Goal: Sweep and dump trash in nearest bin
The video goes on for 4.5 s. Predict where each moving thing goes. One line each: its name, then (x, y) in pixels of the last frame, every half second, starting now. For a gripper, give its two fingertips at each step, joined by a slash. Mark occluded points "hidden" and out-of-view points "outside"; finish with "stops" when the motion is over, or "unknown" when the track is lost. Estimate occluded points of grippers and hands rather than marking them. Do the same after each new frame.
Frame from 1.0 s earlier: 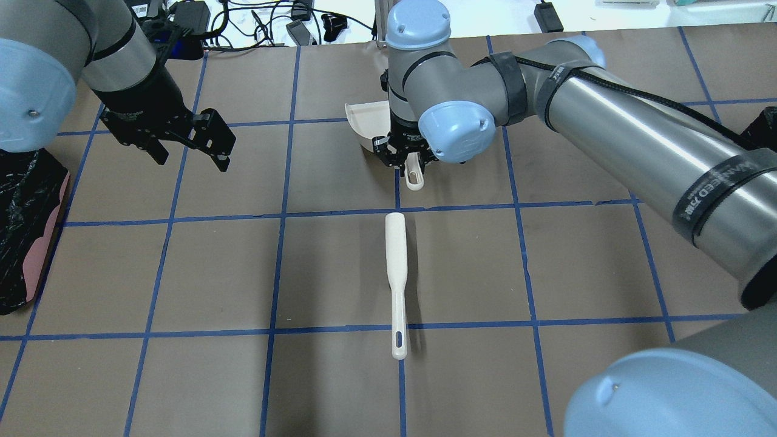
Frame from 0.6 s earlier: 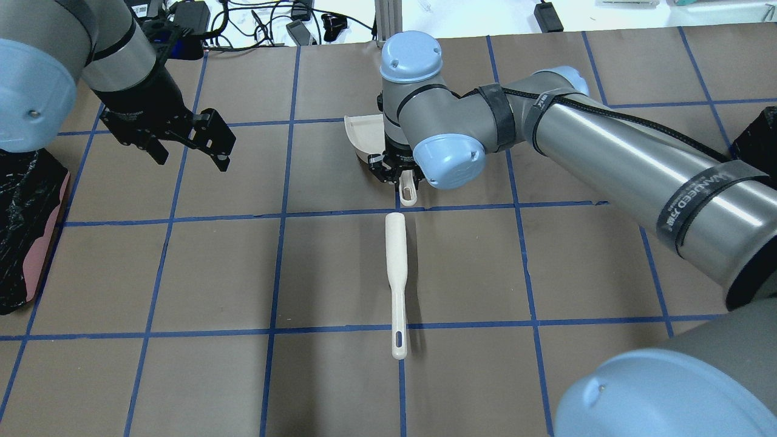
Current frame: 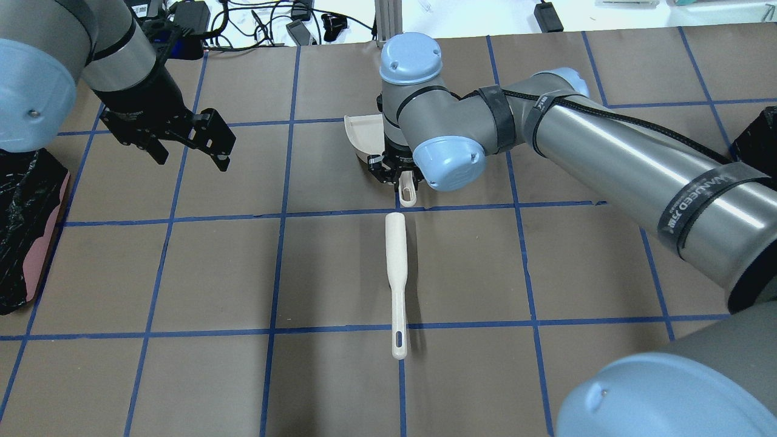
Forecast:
robot's right gripper: (398, 192)/(414, 191) (399, 193)/(415, 193) (398, 195)/(415, 194) (395, 201)/(412, 200) (395, 201)/(412, 200) (389, 197)/(419, 195) (383, 185)/(424, 183) (414, 149)/(464, 148) (489, 130)/(545, 127) (535, 134)/(598, 131)

